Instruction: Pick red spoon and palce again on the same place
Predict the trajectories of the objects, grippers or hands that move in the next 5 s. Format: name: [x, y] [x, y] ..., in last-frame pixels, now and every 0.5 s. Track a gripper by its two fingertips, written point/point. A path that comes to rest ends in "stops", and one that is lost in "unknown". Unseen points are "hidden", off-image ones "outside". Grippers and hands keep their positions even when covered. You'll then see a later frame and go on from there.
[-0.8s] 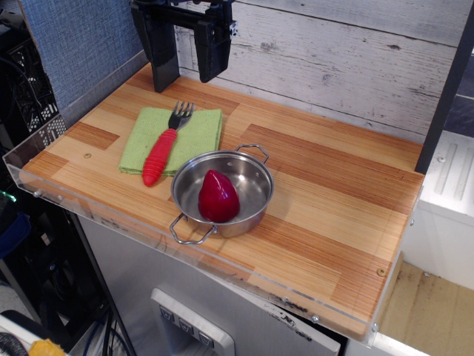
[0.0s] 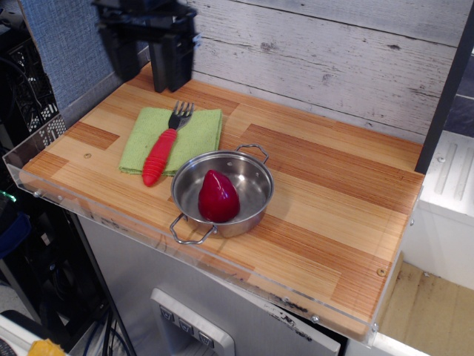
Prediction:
red-handled fork: [166, 144] [166, 144] [166, 144] [166, 144] [166, 144] [166, 144] [166, 132] [166, 118] [167, 103] [155, 108] [136, 127]
green folded cloth: [173, 141] [173, 141] [173, 141] [173, 141] [173, 141] [173, 141] [175, 132] [178, 121] [182, 110] [171, 118] [151, 138]
black robot gripper: [127, 79]/[176, 90] [129, 108]/[178, 120] [130, 126]/[177, 140] [129, 135]/[175, 149] [130, 147]/[175, 160] [134, 154]/[176, 166] [137, 144]/[175, 156] [140, 132]/[172, 142] [143, 119]/[169, 129] [134, 126]/[158, 135] [117, 146]/[140, 154]

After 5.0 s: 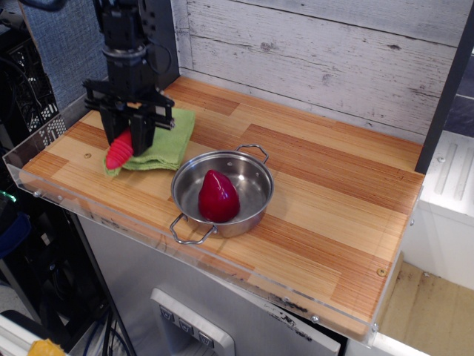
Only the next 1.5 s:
red-handled fork: [136, 127] [144, 132] [152, 138] [160, 143]
green folded cloth: [151, 138] [156, 139] [160, 140] [165, 141]
black robot gripper: [117, 146]/[140, 154] [138, 111]/[168, 120] [159, 77]/[197, 87] [180, 42]/[225, 53]

